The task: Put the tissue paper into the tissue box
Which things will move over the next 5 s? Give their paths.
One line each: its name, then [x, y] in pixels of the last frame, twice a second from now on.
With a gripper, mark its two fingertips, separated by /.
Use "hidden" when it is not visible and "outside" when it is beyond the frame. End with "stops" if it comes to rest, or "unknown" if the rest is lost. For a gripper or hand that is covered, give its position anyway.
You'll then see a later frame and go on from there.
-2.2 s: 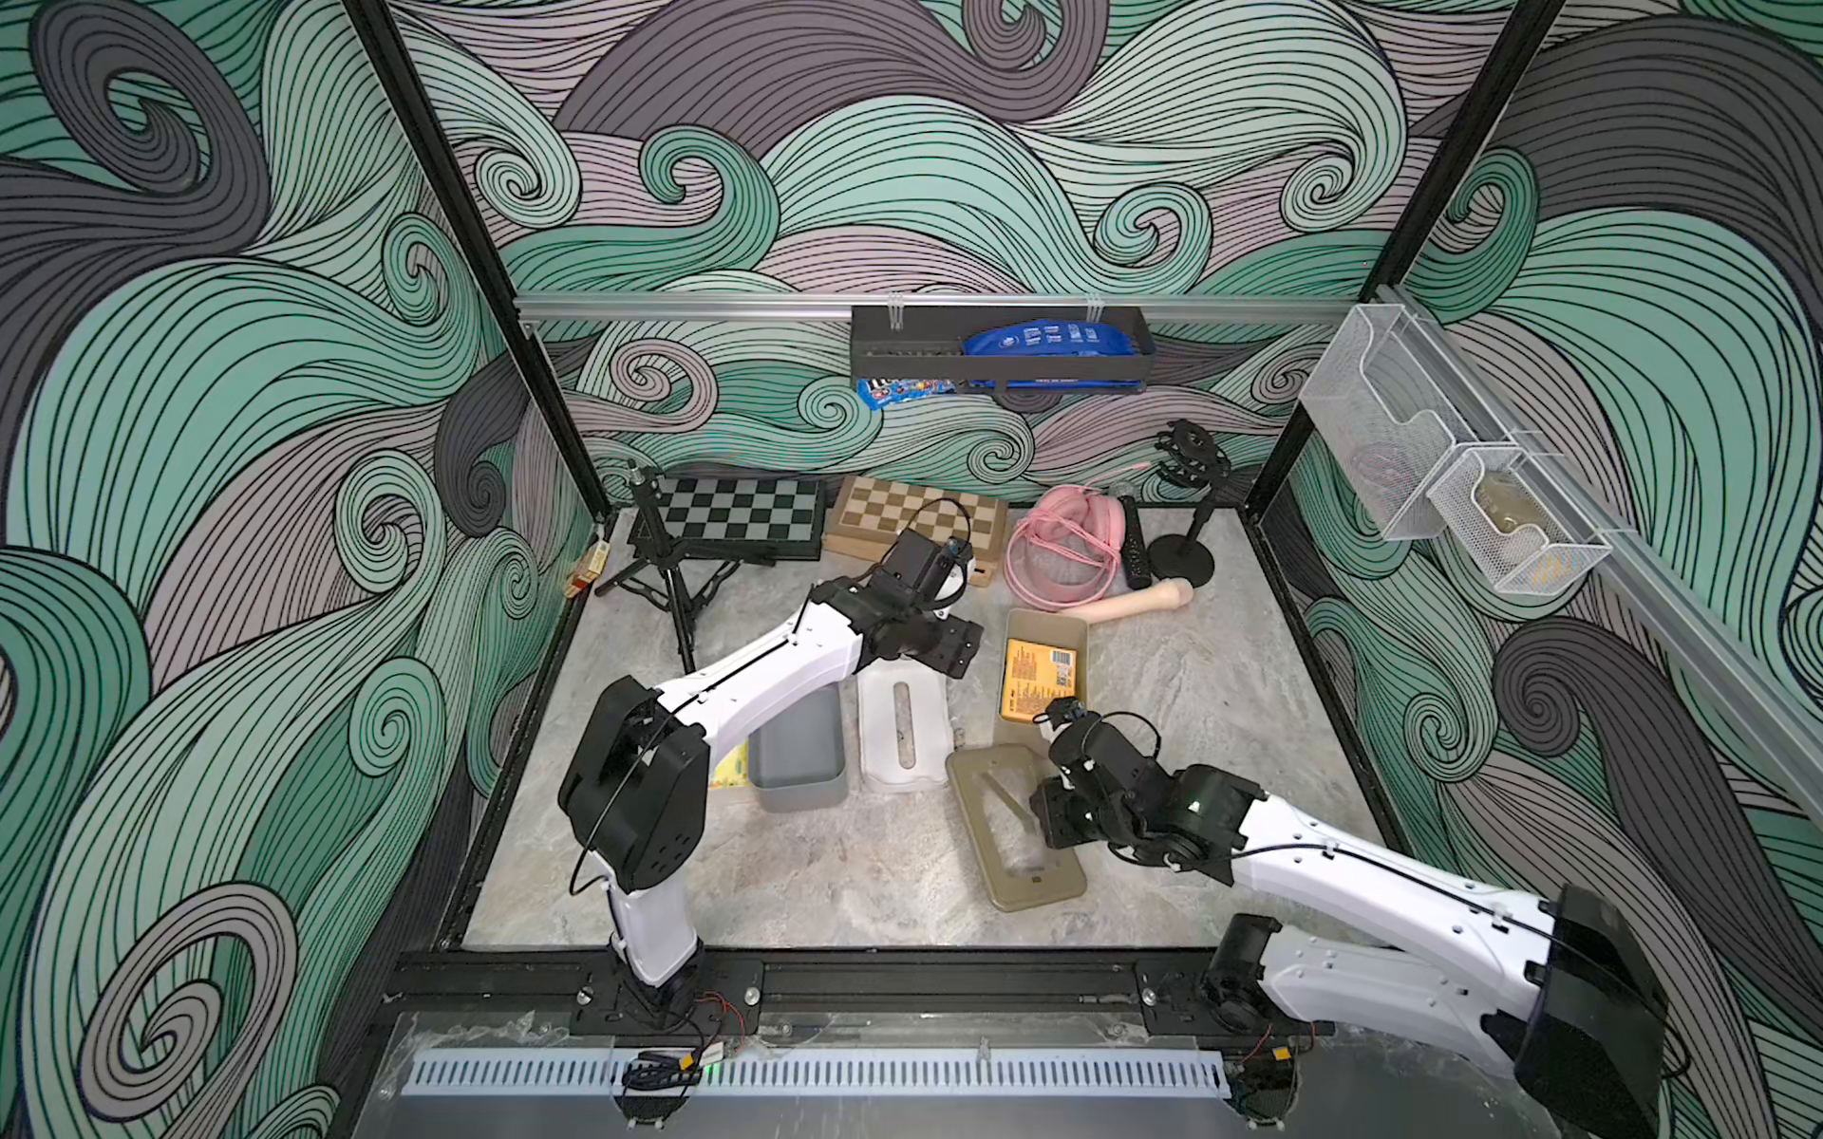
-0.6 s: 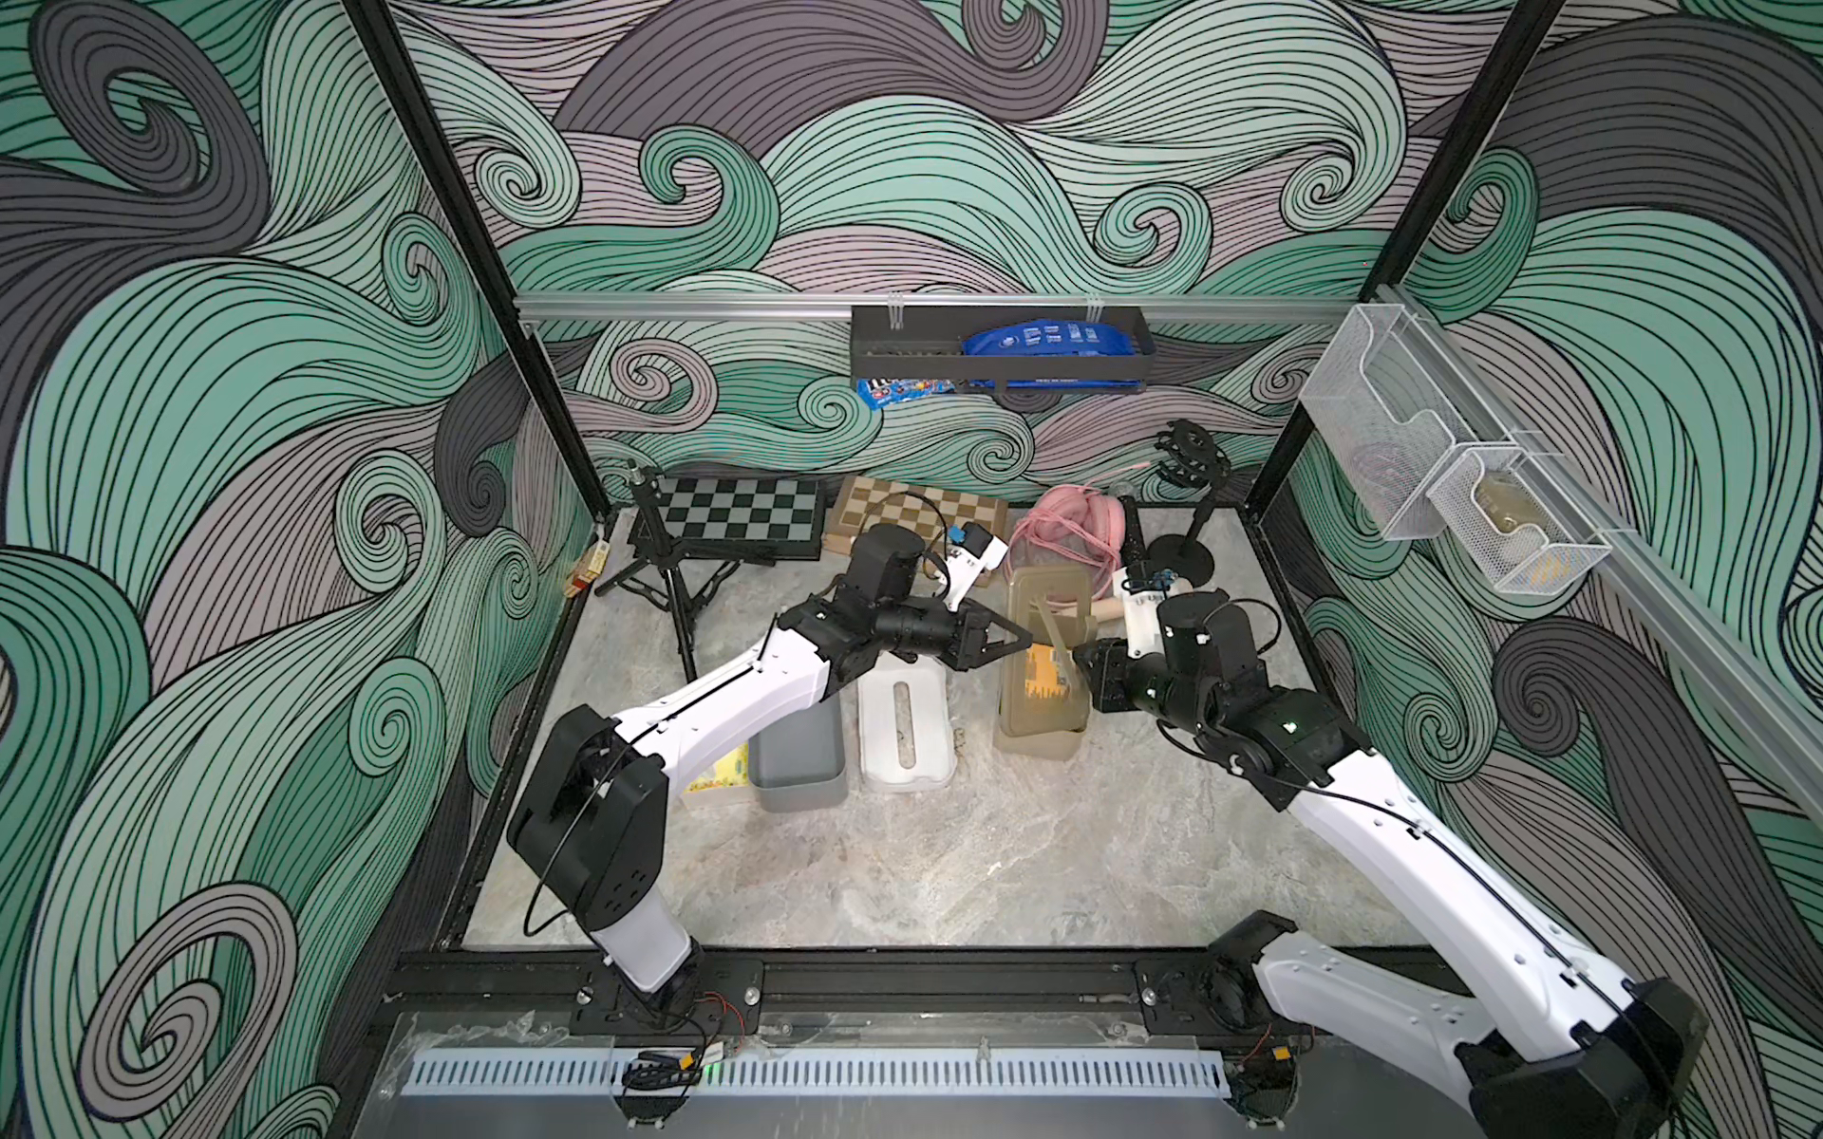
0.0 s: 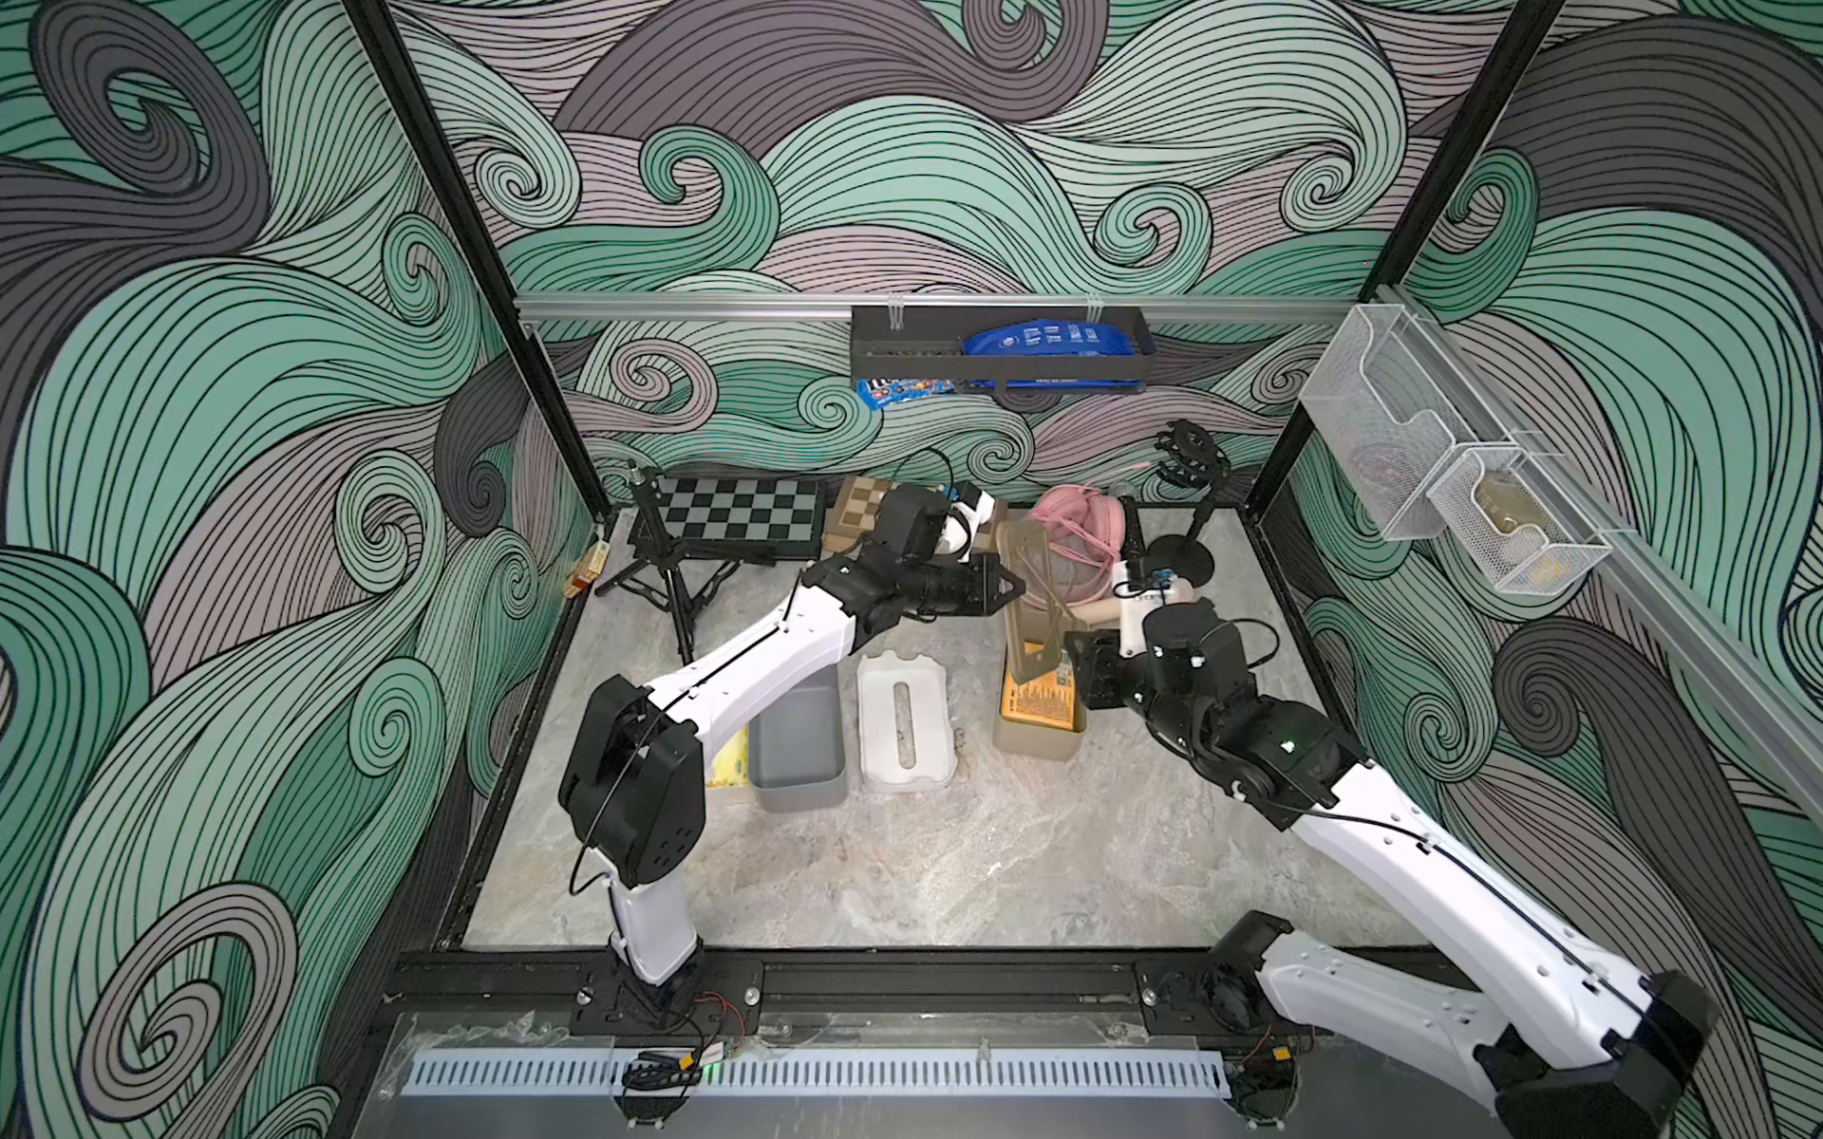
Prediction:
olive slotted lid: [1031, 601] [1010, 581] [1002, 607] [988, 655] stops
olive tissue box: [1043, 692] [1040, 691] [1033, 687] [1005, 678] stops
orange tissue pack: [1040, 689] [1039, 689] [1031, 685] [1005, 677] stops
robot's left gripper: [1017, 587]/[1021, 587] [996, 589]/[1000, 587] [984, 576]/[988, 574] [963, 602]/[967, 600] [963, 602]/[967, 600] [965, 603]/[970, 601] [974, 609]/[978, 606] [979, 612]/[983, 609] stops
robot's right gripper: [1066, 636]/[1096, 635] [1014, 631]/[1035, 627] [995, 637]/[1012, 632] [987, 633]/[1008, 624] [974, 646]/[989, 639] [984, 669]/[996, 663] [1007, 662]/[1021, 655] [994, 676]/[1005, 669] [998, 671]/[1003, 668] [995, 671]/[997, 670] [999, 688]/[1031, 668]

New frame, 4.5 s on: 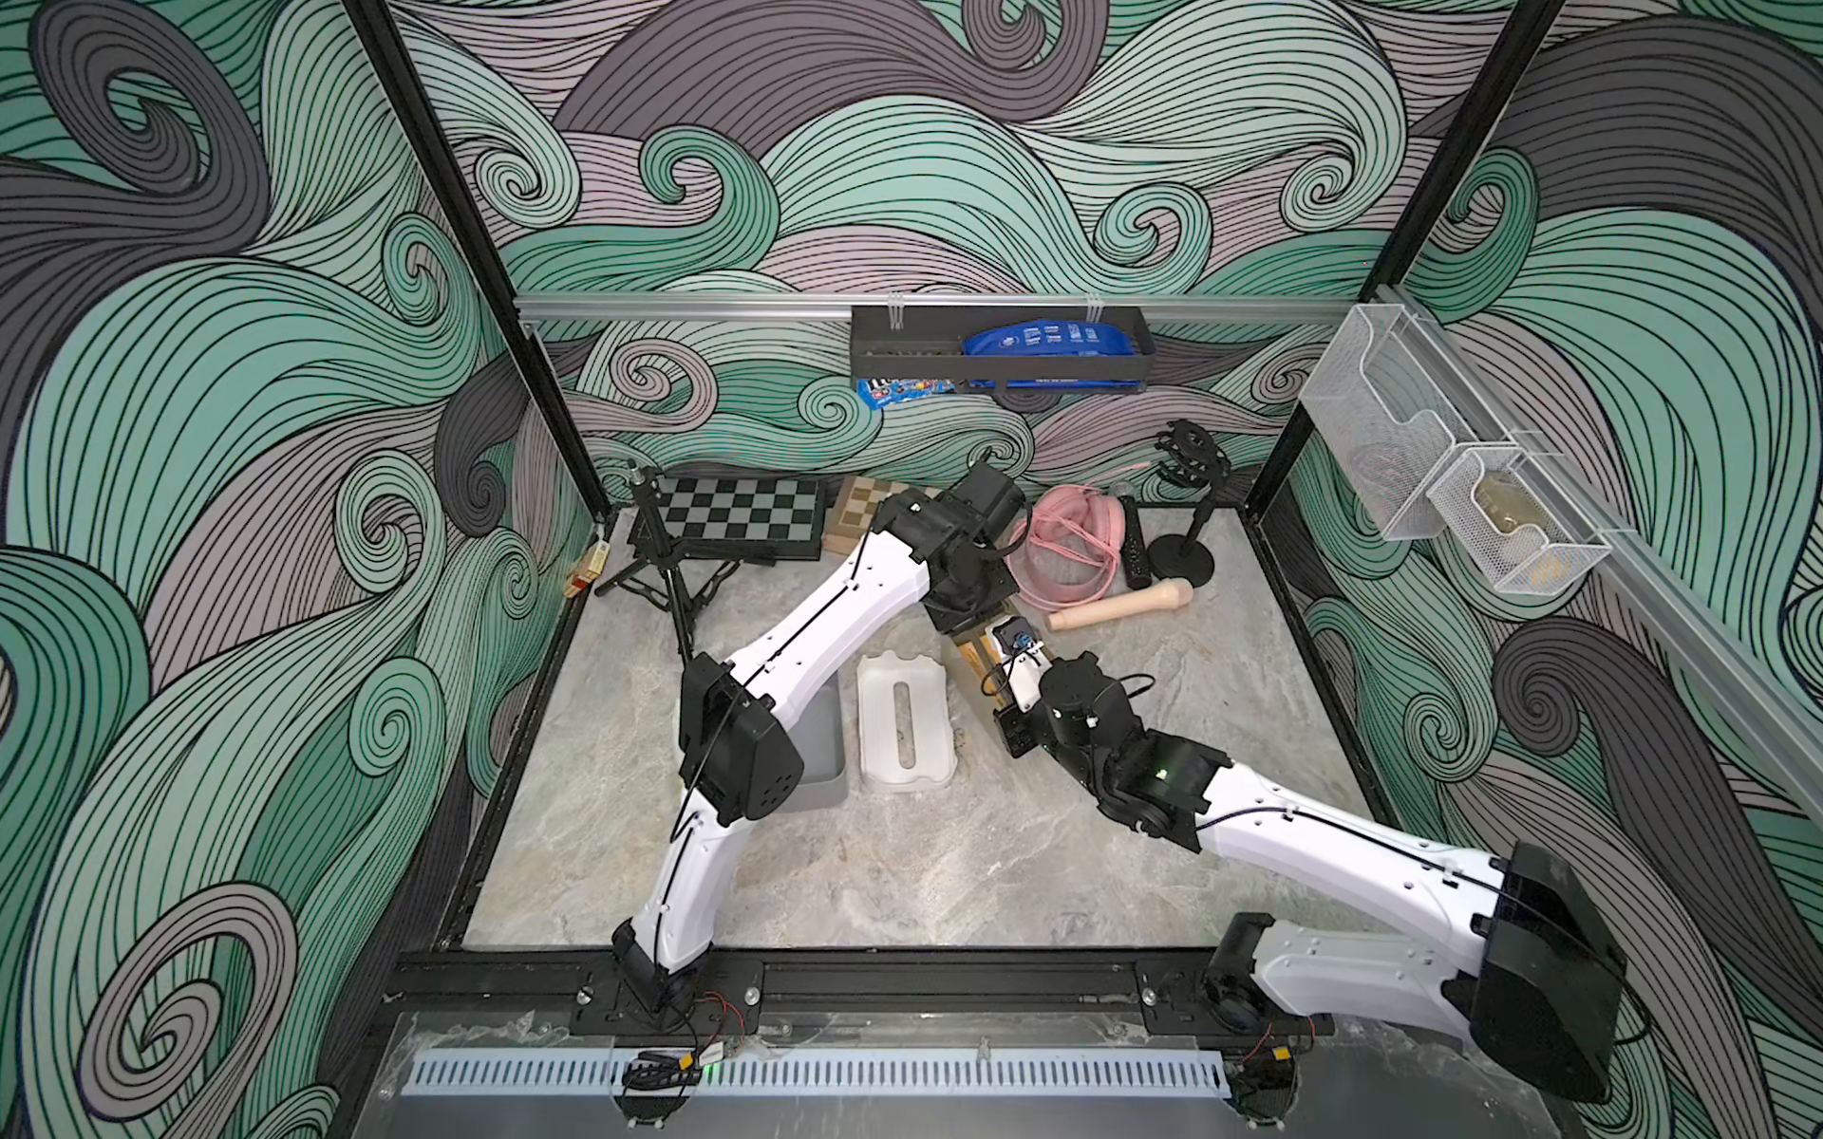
olive slotted lid: [994, 663] [994, 663] [994, 663] [994, 663] [996, 663] [1002, 659] [1014, 612] [1001, 608] [990, 625] [998, 652] [995, 681]
robot's left gripper: [985, 615]/[989, 613] [987, 616]/[991, 613] [994, 621]/[998, 618] [990, 611]/[994, 609] [989, 609]/[994, 607] [976, 608]/[1022, 586] [947, 512]/[1022, 473] [830, 467]/[905, 442] [861, 500]/[930, 492] [881, 518]/[948, 515] [888, 519]/[954, 518]
robot's right gripper: [995, 671]/[997, 670] [999, 688]/[1031, 668] [1007, 691]/[1033, 674] [1011, 673]/[1028, 662] [1014, 672]/[1021, 668] [1030, 659]/[1036, 656] [1066, 635]/[1072, 633] [1053, 652]/[1055, 652] [1055, 645]/[1057, 646] [1062, 672]/[1065, 673] [1048, 719]/[1051, 721]

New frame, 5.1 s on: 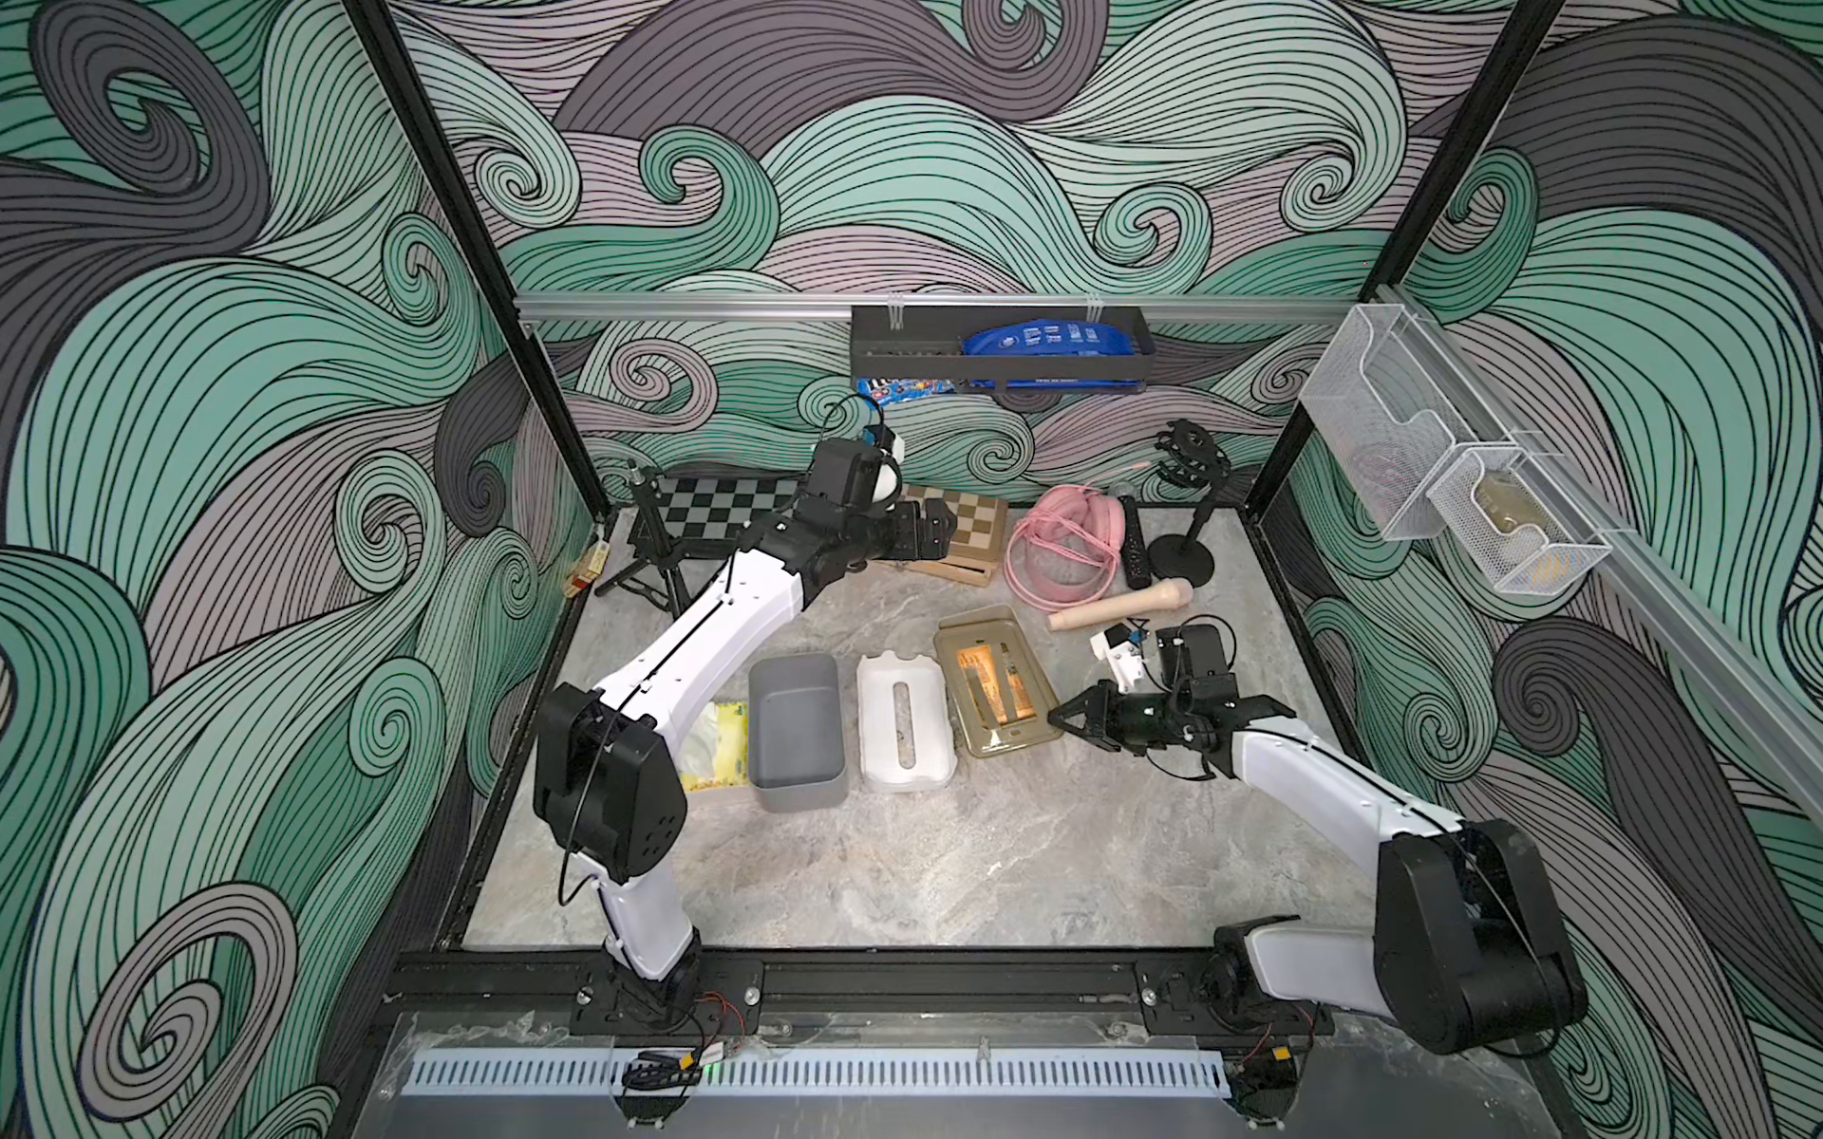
robot's left gripper: [889, 523]/[954, 522] [891, 533]/[955, 535] [918, 548]/[982, 563] [916, 568]/[979, 587] [918, 587]/[981, 609] [907, 595]/[971, 617] [906, 604]/[969, 628] [906, 627]/[962, 657] [904, 625]/[953, 652] stops
robot's right gripper: [1050, 718]/[1053, 720] [1053, 693]/[1056, 695] [1047, 678]/[1050, 679] [1052, 682]/[1054, 684] [1056, 681]/[1059, 682] [1051, 677]/[1053, 679] [1046, 684]/[1048, 686] [1044, 684]/[1046, 685] stops

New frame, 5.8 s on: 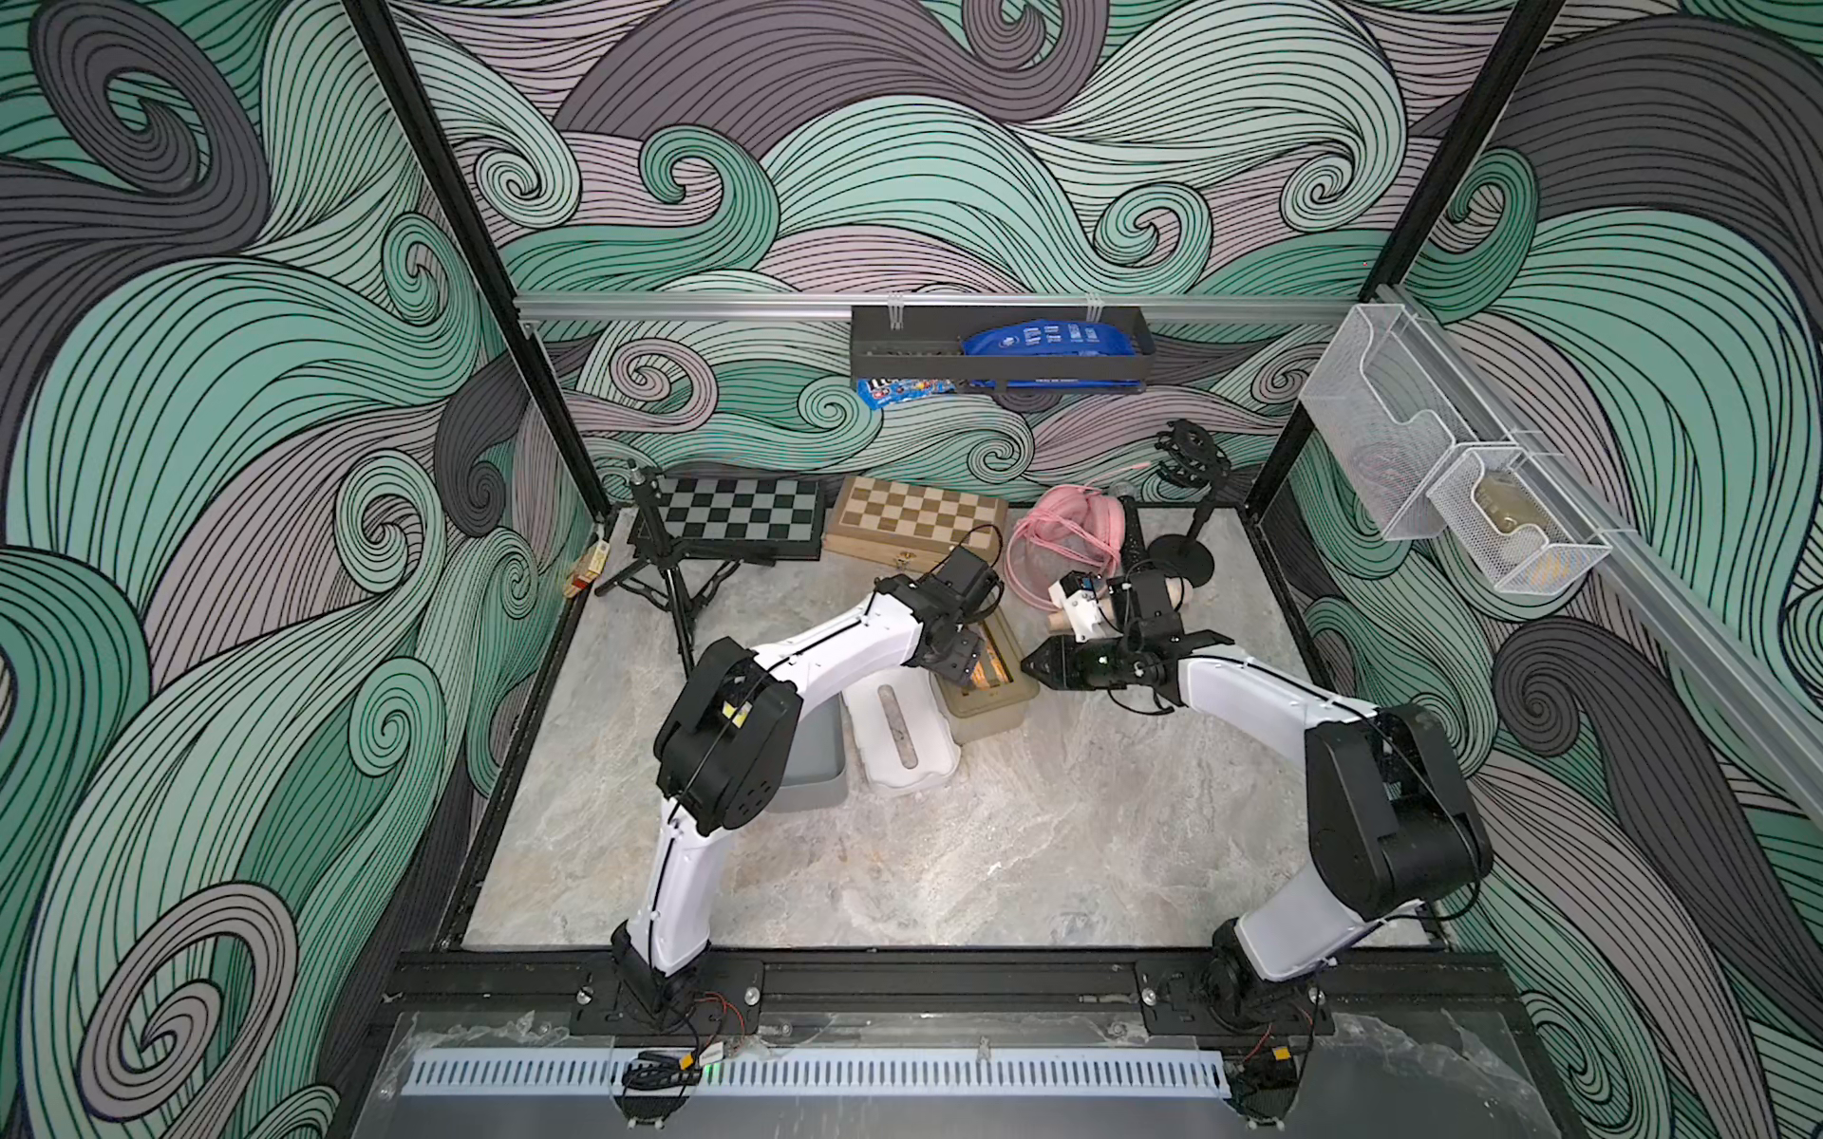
robot's left gripper: [910, 644]/[958, 667] [913, 653]/[963, 669] [905, 647]/[956, 665] [900, 642]/[951, 662] [896, 623]/[951, 645] [924, 568]/[934, 571] [959, 588]/[960, 588] [997, 551]/[998, 551] [988, 580]/[989, 580] [964, 609]/[964, 609] [958, 609]/[959, 609]

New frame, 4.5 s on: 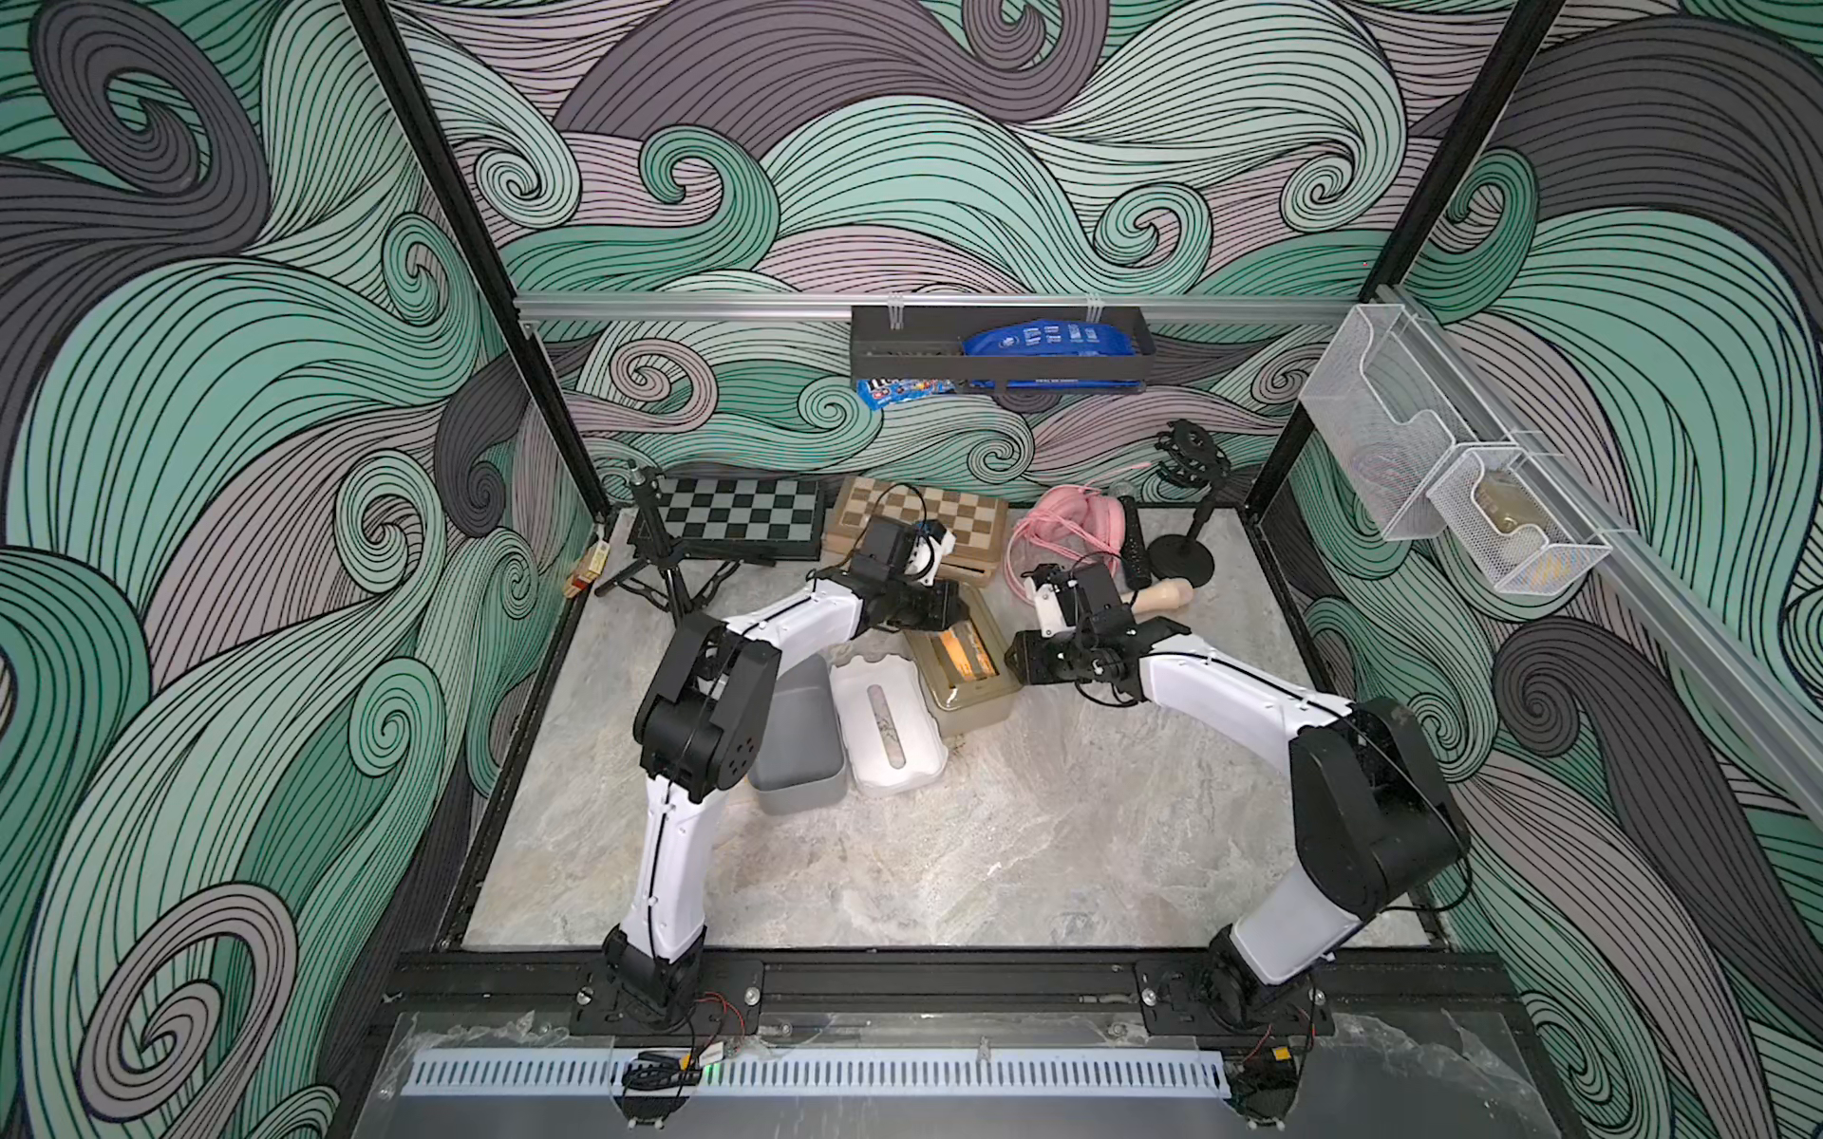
robot's left gripper: [964, 609]/[964, 609] [958, 609]/[959, 609] [977, 697]/[978, 697] [918, 559]/[957, 563] [850, 594]/[892, 592] [838, 600]/[881, 598] [829, 608]/[873, 606] [822, 620]/[866, 618] [821, 625]/[865, 622] [813, 627]/[857, 624] [808, 634]/[851, 630]
robot's right gripper: [1008, 668]/[1034, 666] [1005, 668]/[1030, 666] [1005, 667]/[1030, 665] [1022, 688]/[1075, 680] [946, 705]/[1004, 682] [929, 690]/[985, 669] [915, 671]/[968, 653] [927, 674]/[961, 663] [944, 673]/[982, 657] [936, 665]/[958, 654] [946, 670]/[956, 665]

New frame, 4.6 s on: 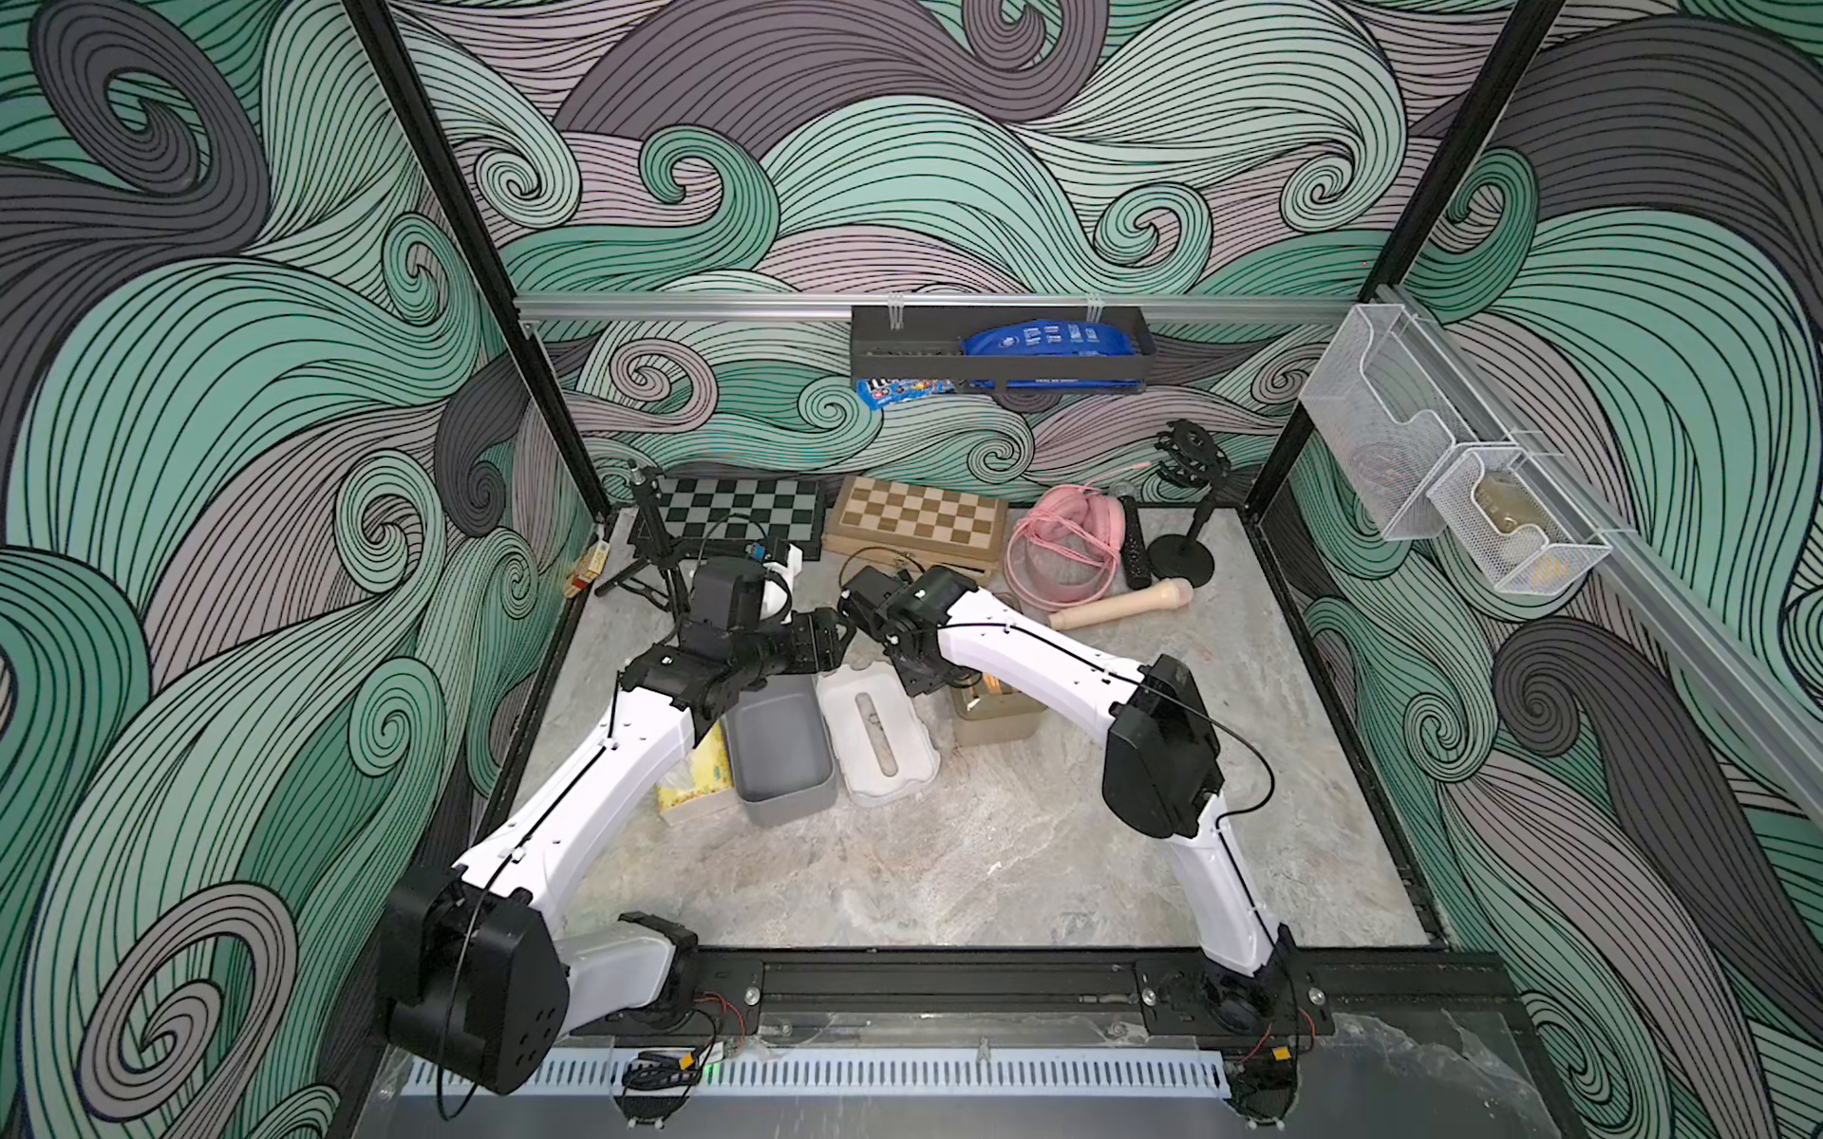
olive slotted lid: [977, 663] [971, 666] [965, 668] [956, 673] [935, 694] [923, 706] [941, 709] [968, 709] hidden hidden hidden
olive tissue box: [986, 678] [987, 676] [988, 674] [985, 675] [966, 691] [954, 700] [975, 701] [1003, 704] stops
robot's left gripper: [810, 631]/[854, 627] [808, 634]/[852, 630] [805, 638]/[848, 634] [806, 627]/[849, 622] [807, 624]/[850, 620] [835, 675]/[871, 670] [883, 699]/[920, 701] [901, 682]/[940, 686] [901, 681]/[940, 685] [917, 693]/[955, 697] [927, 686]/[964, 691]
robot's right gripper: [941, 669]/[959, 659] [947, 670]/[955, 665] [958, 667]/[959, 666] [963, 653]/[964, 653] [998, 658]/[1001, 657] [971, 667]/[1002, 663] [991, 677]/[1015, 678] [1031, 686]/[1047, 696] [1046, 684]/[1054, 700] [1073, 626]/[1105, 643] [1080, 659]/[1112, 671]

